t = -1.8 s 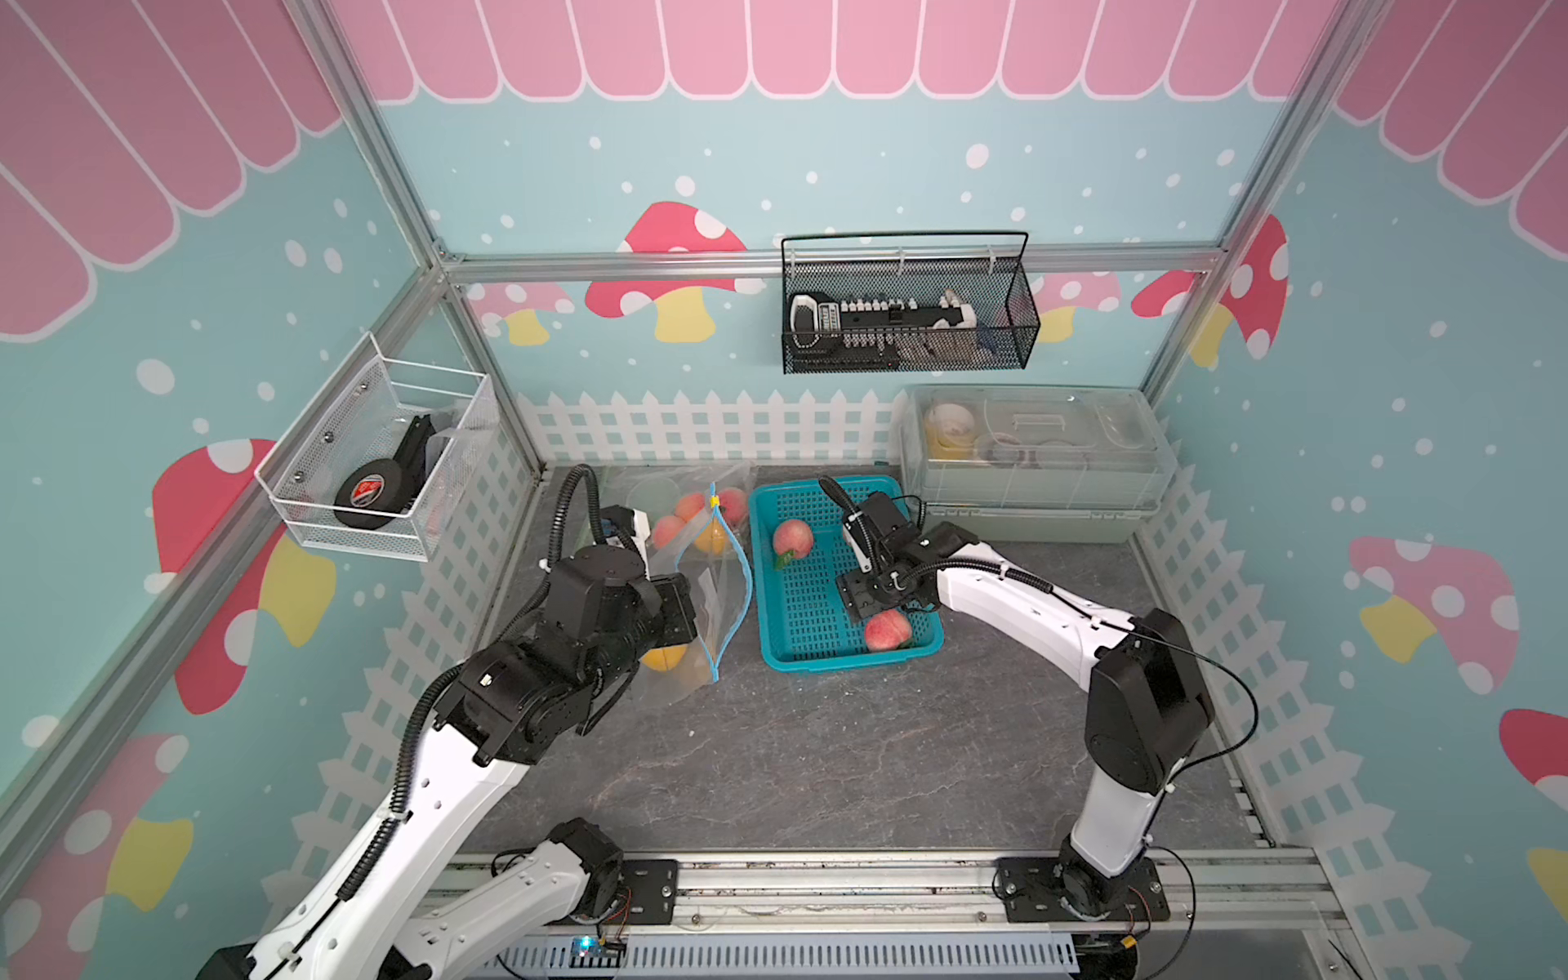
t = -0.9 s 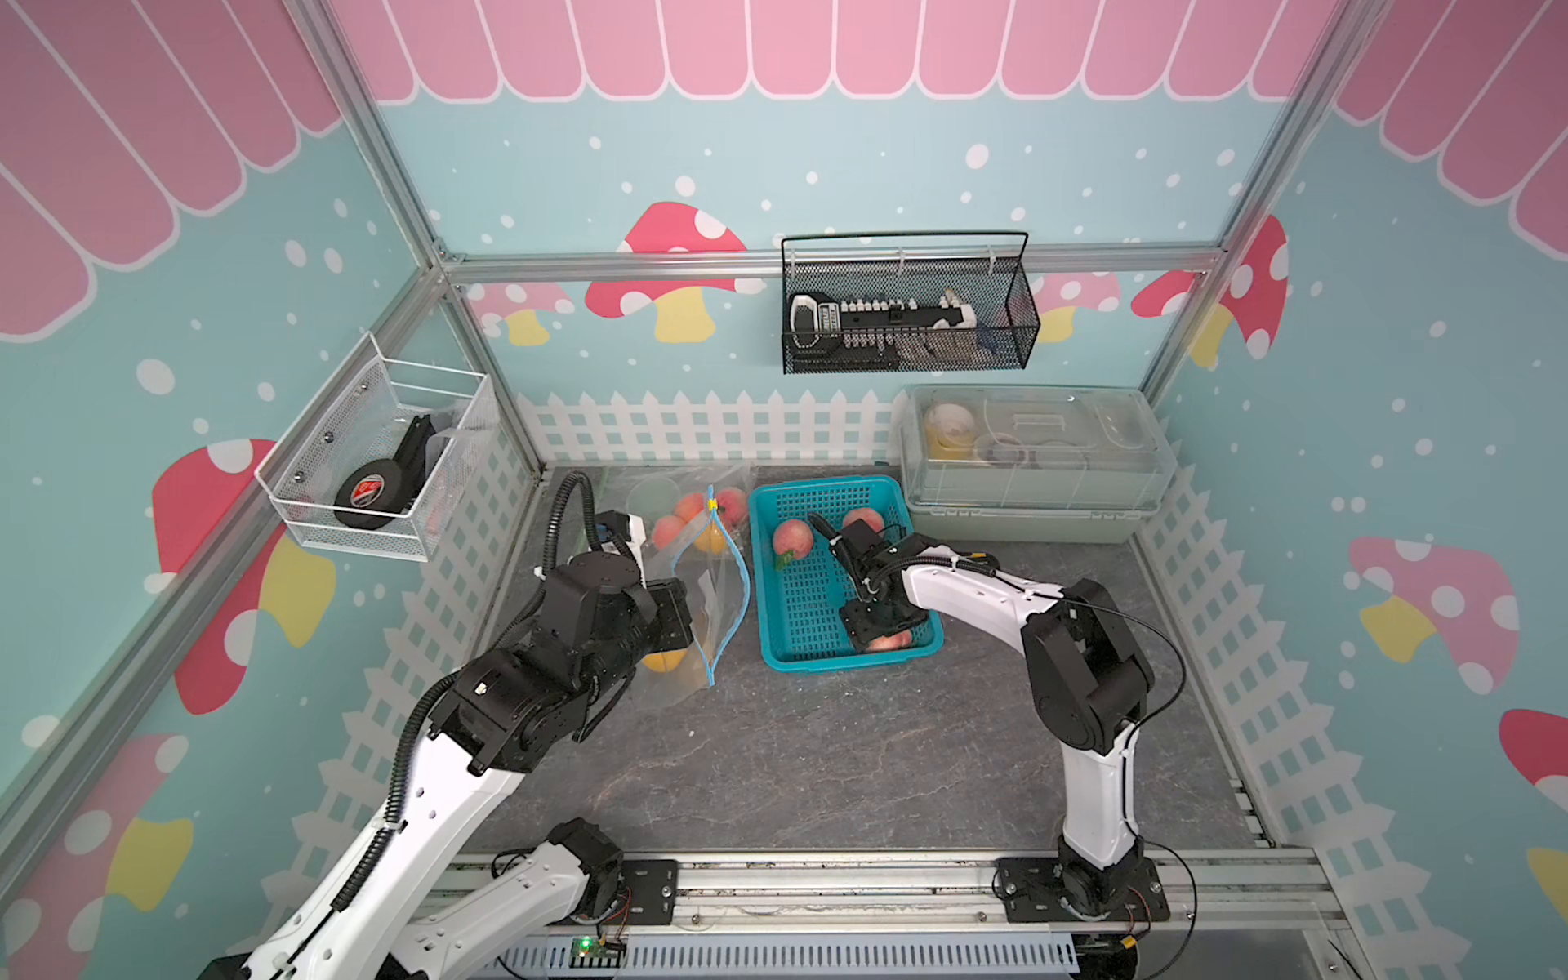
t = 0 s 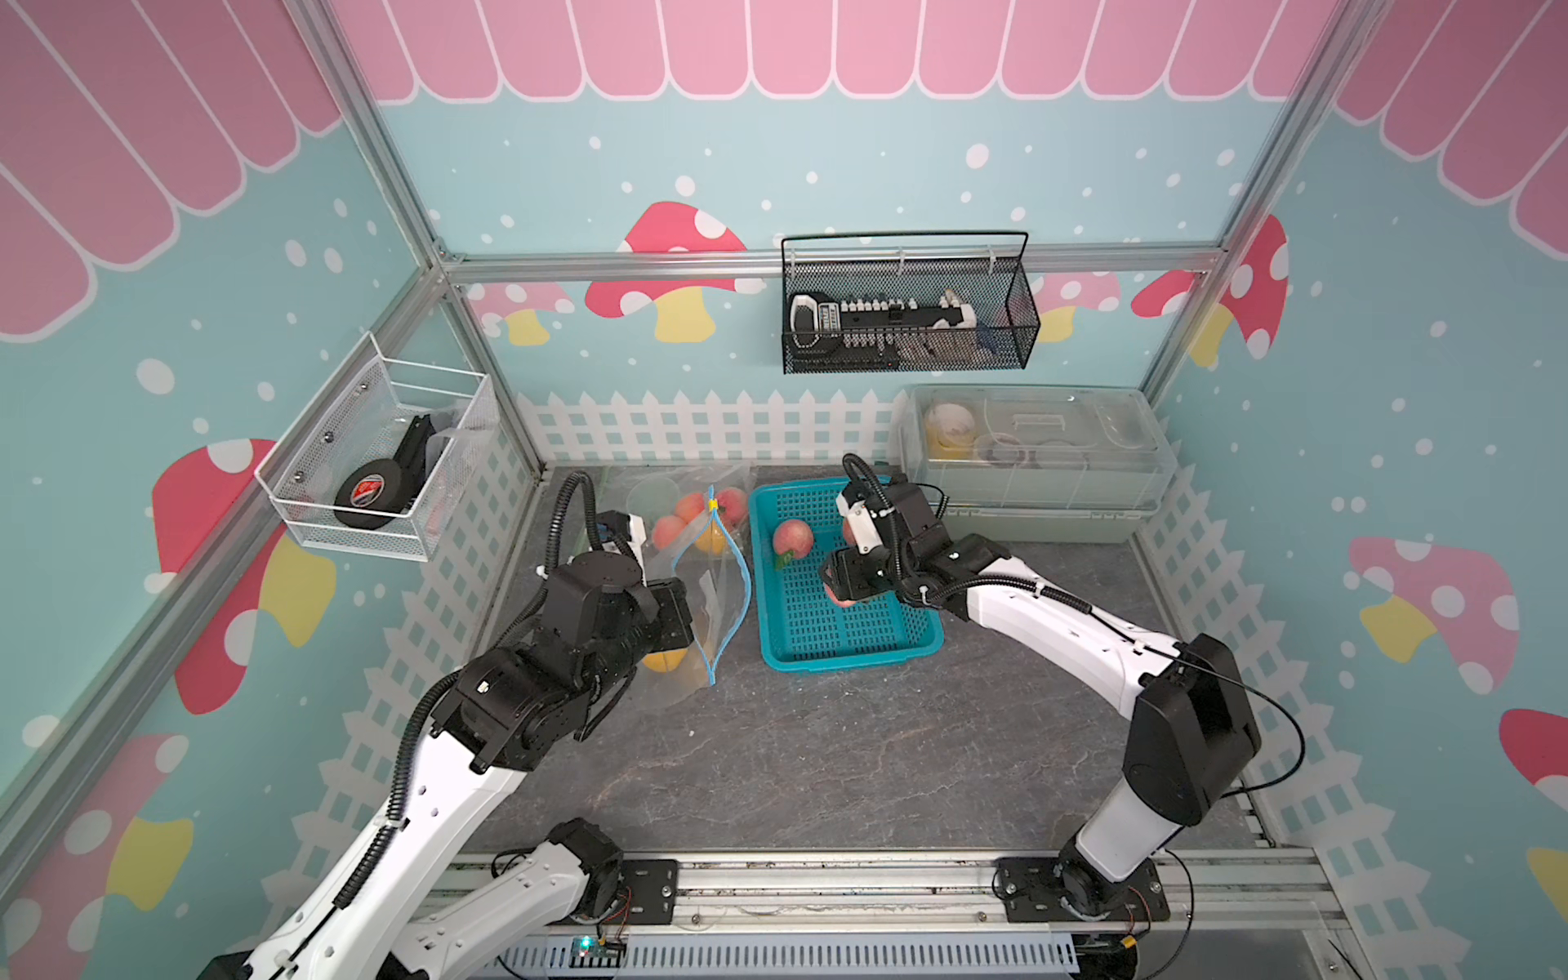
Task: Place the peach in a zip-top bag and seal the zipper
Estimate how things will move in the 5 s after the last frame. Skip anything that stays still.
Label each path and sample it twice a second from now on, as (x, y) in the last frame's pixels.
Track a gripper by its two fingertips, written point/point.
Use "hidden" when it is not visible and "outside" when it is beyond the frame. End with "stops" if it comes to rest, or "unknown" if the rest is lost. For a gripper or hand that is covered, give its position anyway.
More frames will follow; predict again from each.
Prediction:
pink peach: (843, 583) (801, 534) (745, 541) (725, 570) (717, 589) (693, 641) (681, 671) (676, 684) stops
robot's right gripper: (821, 572)/(854, 563) (785, 523)/(811, 512) (725, 535)/(744, 514) (704, 562)/(725, 542) (699, 571)/(724, 549) (699, 571)/(726, 543) (766, 523)/(811, 505) (801, 533)/(841, 524) (783, 529)/(819, 528) stops

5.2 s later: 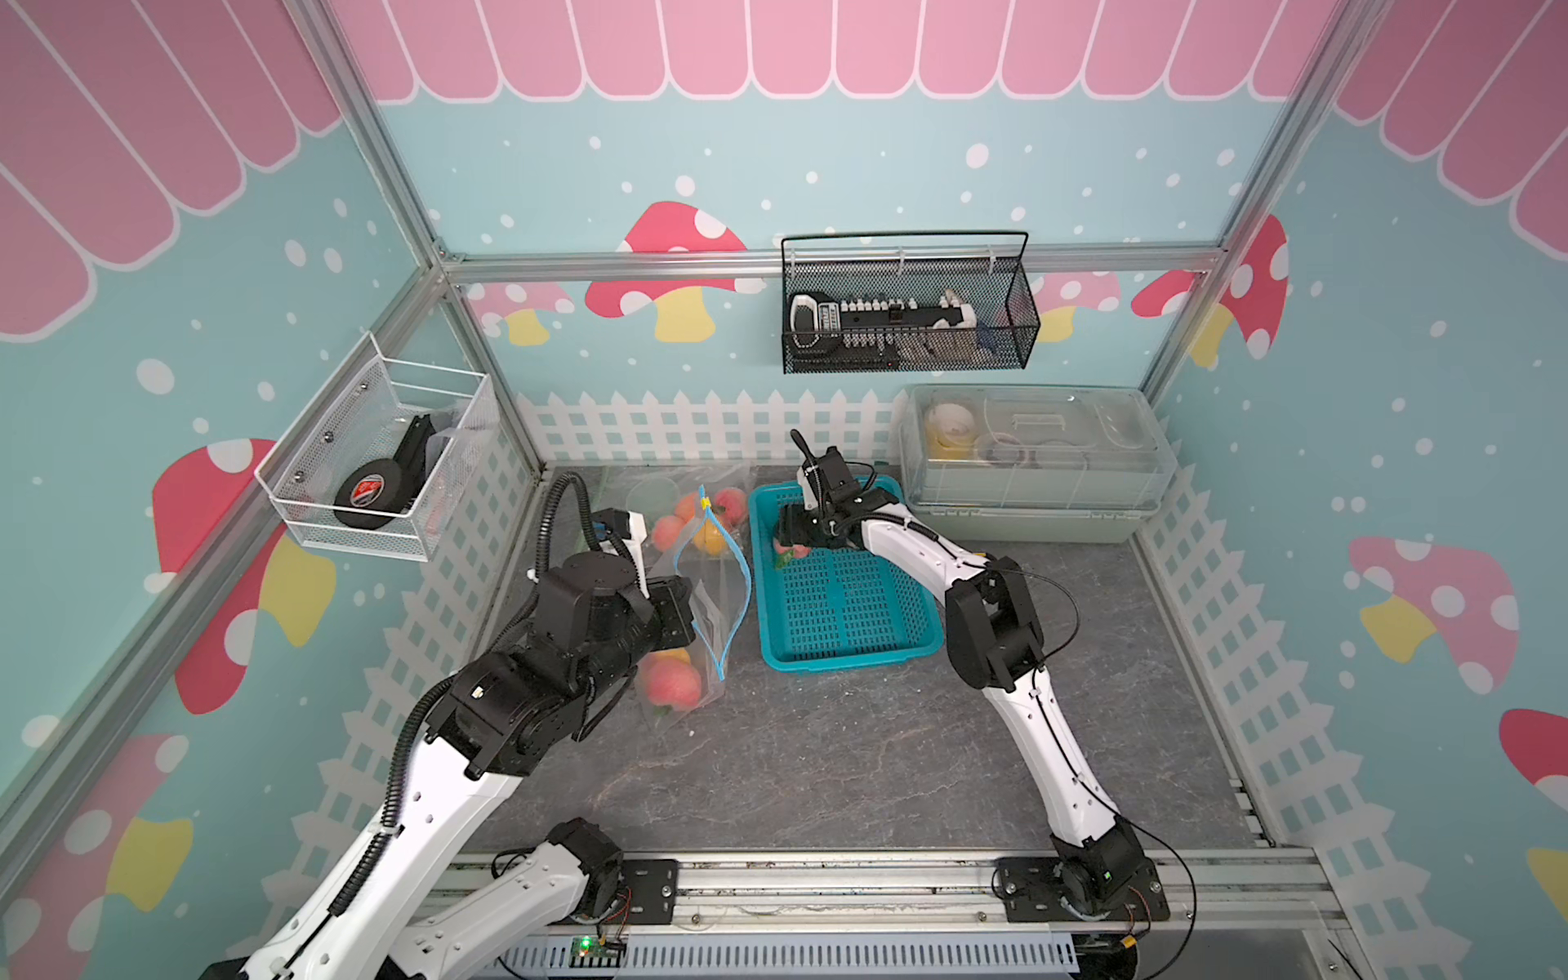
pink peach with leaf: (791, 539) (801, 549) (819, 516) (793, 522) (744, 561) (721, 593) (704, 624) (693, 642) stops
robot's right gripper: (776, 531)/(807, 534) (787, 537)/(815, 540) (809, 502)/(836, 499) (785, 523)/(807, 504) (729, 574)/(745, 549) (717, 586)/(737, 562) (714, 597)/(740, 566) (740, 579)/(772, 544) (812, 524)/(862, 506) (832, 527)/(876, 513) (835, 534)/(877, 524)

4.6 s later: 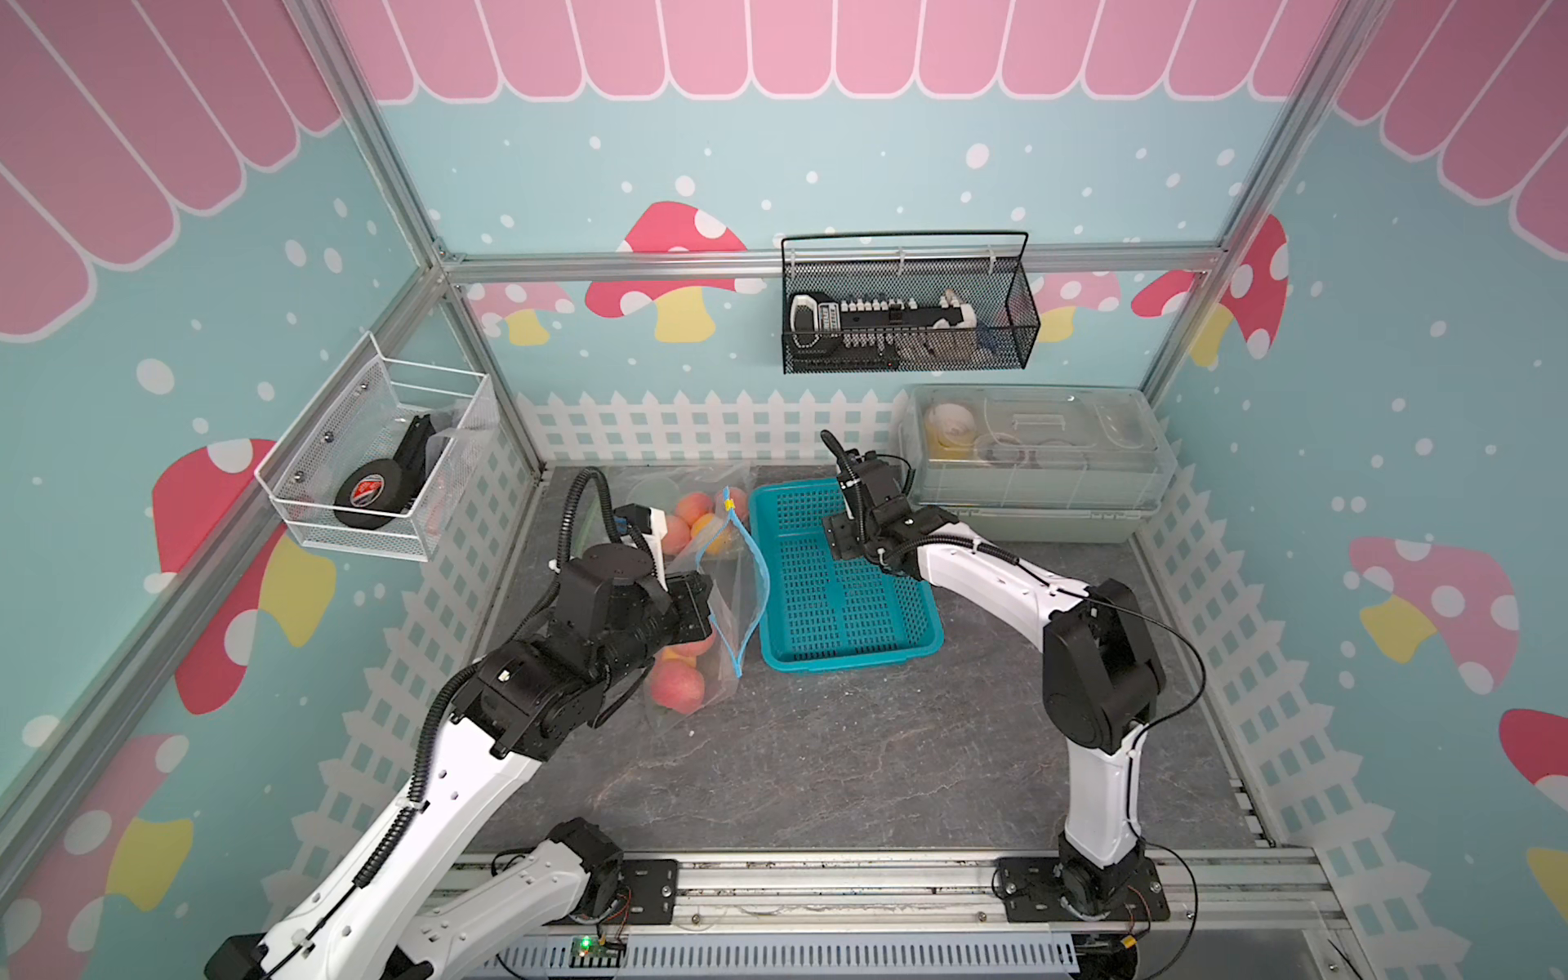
pink peach: hidden hidden hidden hidden (858, 527) (842, 511) (790, 533) (745, 562) (730, 586) (707, 638) (701, 666)
robot's right gripper: (833, 528)/(876, 516) (835, 532)/(877, 522) (838, 529)/(880, 519) (842, 529)/(878, 522) (840, 527)/(877, 522) (830, 510)/(862, 502) (770, 553)/(794, 527) (732, 580)/(752, 549) (719, 594)/(743, 562) (717, 599)/(744, 561) (746, 586)/(777, 541)

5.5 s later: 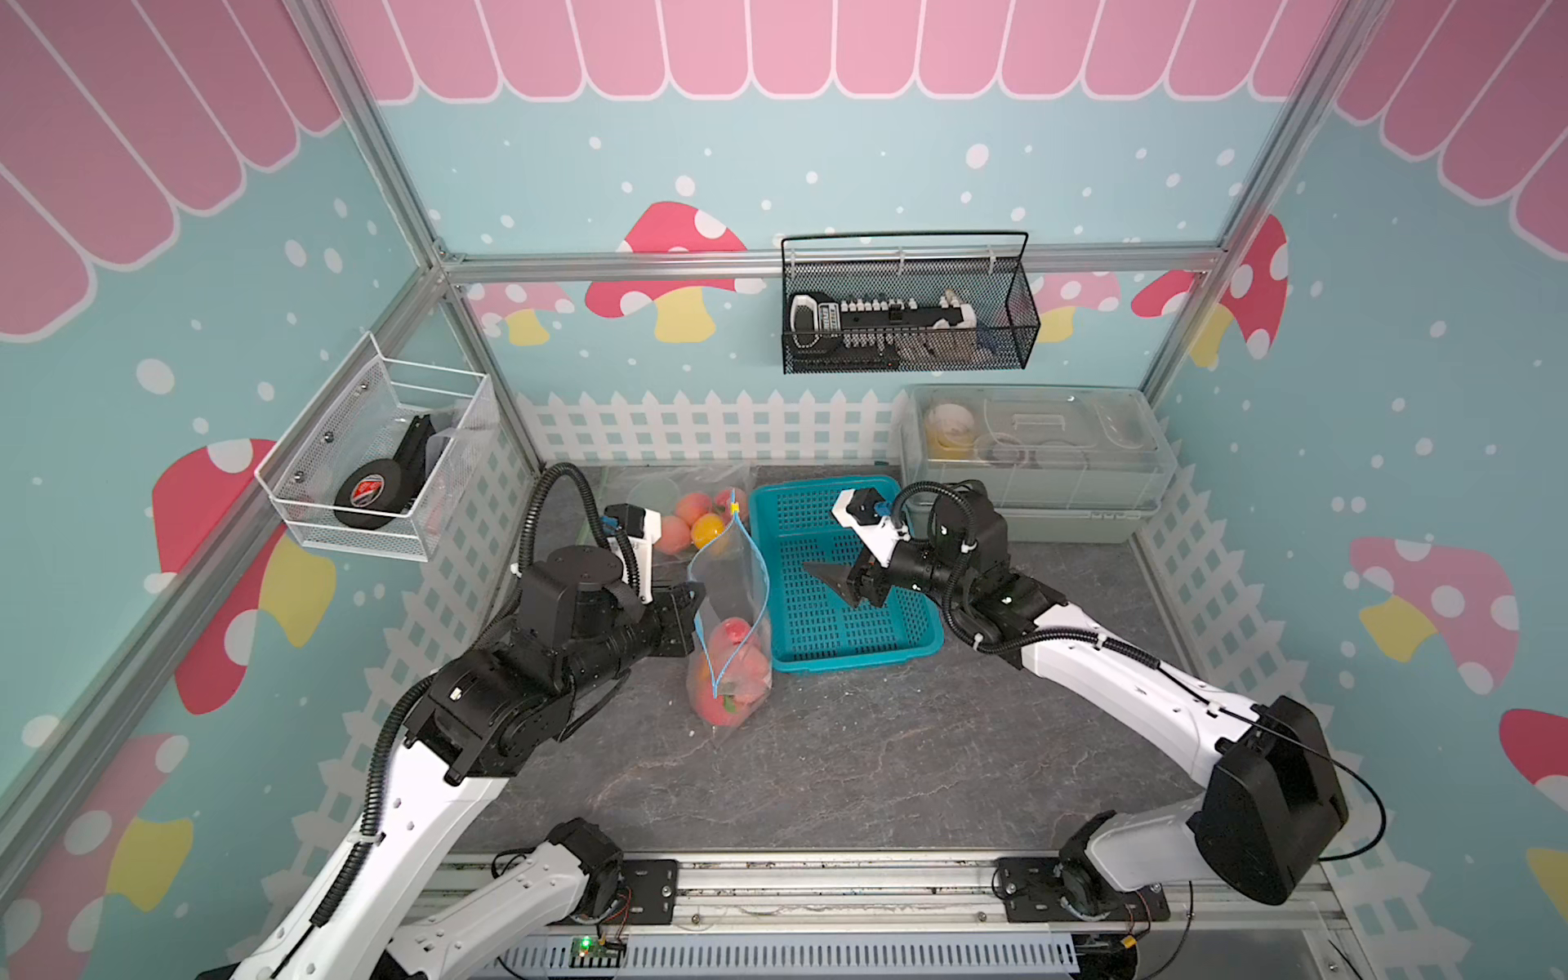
pink peach: (715, 701) (703, 713) (698, 718) (698, 718) (691, 720) (683, 723) (678, 728) (671, 733) (695, 710) stops
pink peach with leaf: (742, 679) (733, 691) (728, 696) (728, 696) (720, 696) (715, 696) (708, 701) (697, 706) (706, 689) stops
pink peach: (730, 642) (728, 652) (725, 654) (725, 654) (723, 659) (718, 661) (713, 665) (706, 669) (724, 655) stops
clear zip-top bag with blue zipper: (728, 625) (720, 639) (720, 645) (715, 647) (708, 652) stops
robot's left gripper: (702, 589)/(704, 589) (701, 610)/(703, 610) (699, 615)/(700, 615) (699, 615)/(700, 615) (687, 613)/(688, 613) (684, 611)/(686, 611) (680, 611)/(682, 611) (660, 602)/(684, 604) (664, 541)/(705, 556) (717, 527)/(748, 550) (727, 529)/(749, 549)
robot's right gripper: (803, 565)/(826, 519) (772, 559)/(772, 516) (758, 558)/(750, 519) (749, 570)/(737, 535) (747, 562)/(744, 556) stops

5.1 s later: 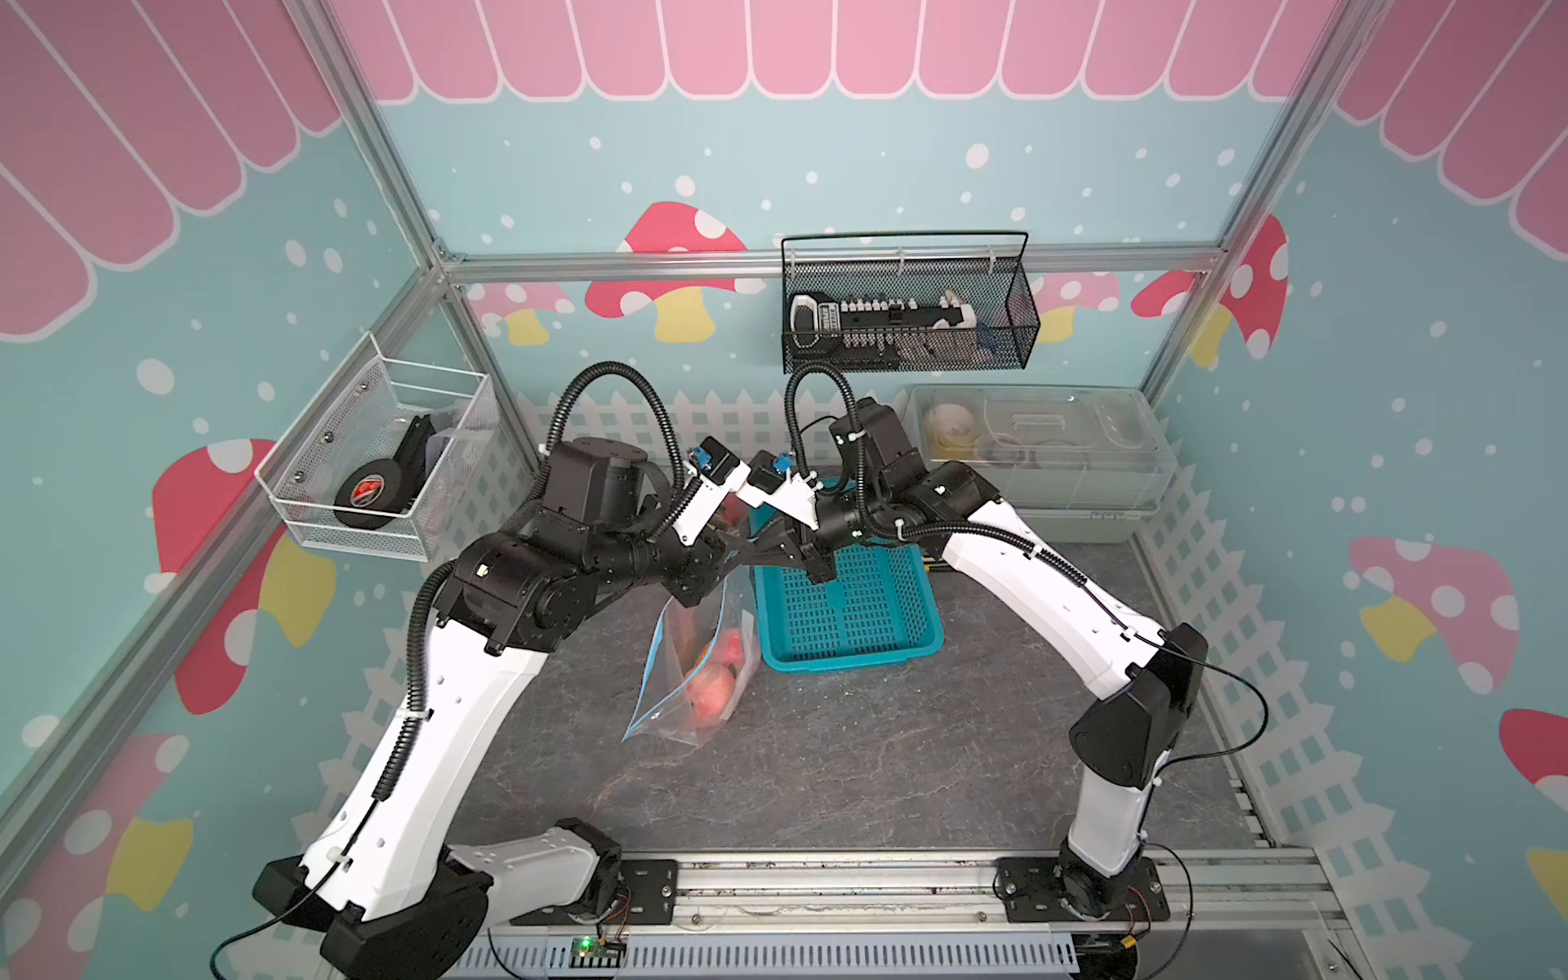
pink peach: (703, 706) (703, 708) (703, 710) (701, 710) (700, 709) (698, 713) (697, 714) (686, 705) (684, 698) (691, 690) (693, 671)
pink peach with leaf: (710, 686) (710, 688) (708, 691) (703, 691) (702, 687) (698, 685) (696, 684) (682, 684) (680, 684) (690, 674) (699, 649)
pink peach: (728, 649) (728, 652) (725, 657) (723, 657) (721, 653) (721, 652) (724, 645) (720, 628) (720, 618) (726, 612) (727, 595)
clear zip-top bag with blue zipper: (698, 652) (698, 652) (696, 654) (691, 654) (690, 649) (686, 641) (687, 632) (688, 619) (693, 610) (704, 603) (710, 592)
robot's left gripper: (729, 530)/(750, 550) (738, 536)/(751, 548) (735, 544)/(747, 556) (738, 548)/(742, 552) (727, 551)/(731, 554) (712, 551)/(716, 554) (699, 549)/(704, 553) (684, 553)/(690, 557) (678, 558)/(684, 562) (670, 562)/(676, 565) (656, 572)/(663, 576)
robot's right gripper: (740, 560)/(740, 559) (741, 561)/(741, 561) (741, 563)/(741, 563) (739, 562)/(739, 561) (732, 557)/(732, 556) (730, 544)/(730, 544) (733, 525)/(733, 525) (751, 508)/(751, 507) (755, 500)/(756, 499) (760, 490)/(761, 490) (763, 486)/(764, 486)

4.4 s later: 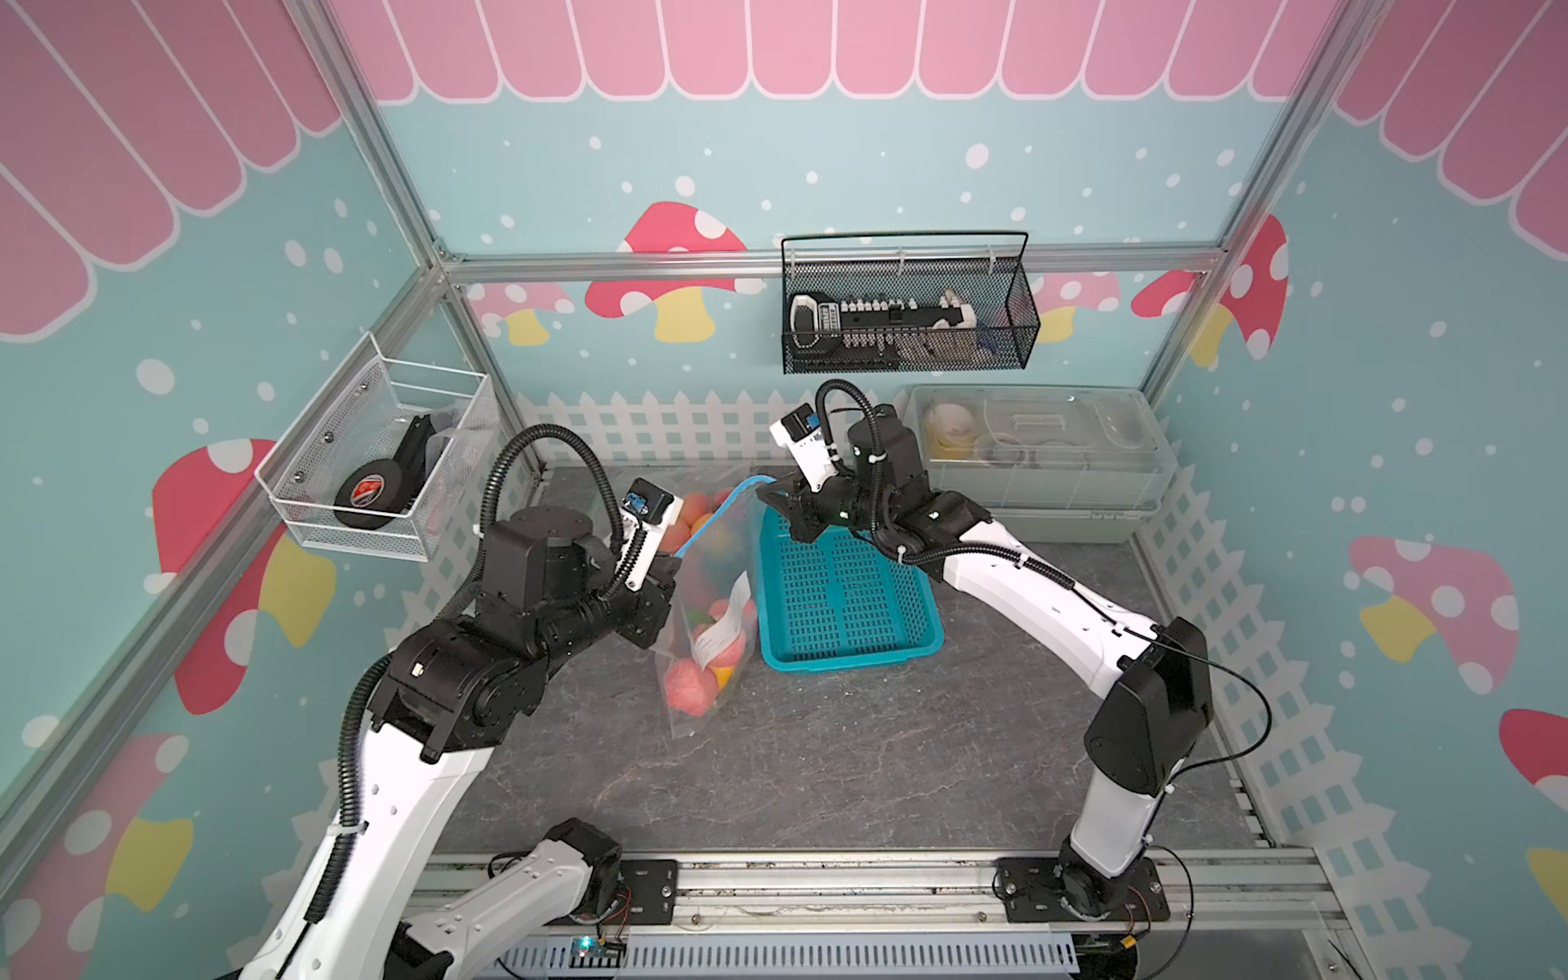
pink peach: (691, 693) (692, 675) (694, 656) (696, 637) (696, 637) (696, 637) (694, 639) (695, 637) (698, 643) (702, 652) (708, 664)
pink peach with leaf: (689, 679) (697, 654) (706, 630) (715, 605) (715, 605) (715, 605) (713, 607) (715, 606) (719, 609) (719, 615) (719, 624)
pink peach: (725, 615) (727, 599) (728, 582) (730, 566) (730, 566) (730, 566) (728, 568) (730, 566) (732, 570) (728, 575) (724, 583)
clear zip-top bag with blue zipper: (703, 605) (709, 595) (715, 584) (720, 573) (720, 573) (720, 573) (718, 573) (720, 571) (718, 575) (709, 578) (703, 585)
robot's left gripper: (672, 561)/(678, 564) (659, 570)/(665, 573) (642, 584)/(650, 588) (659, 574)/(688, 592) (673, 576)/(701, 594) (682, 588)/(686, 591) (675, 587)/(680, 590) (670, 590)/(683, 597) (690, 551)/(724, 569) (733, 529)/(735, 530) (715, 517)/(717, 517)
robot's right gripper: (760, 492)/(760, 491) (763, 488)/(763, 487) (777, 479)/(777, 479) (773, 482)/(773, 482) (772, 483)/(772, 483) (773, 483)/(773, 483) (774, 482)/(775, 481) (776, 479)/(777, 479) (771, 485)/(771, 485) (766, 489)/(767, 489) (773, 504)/(801, 481)

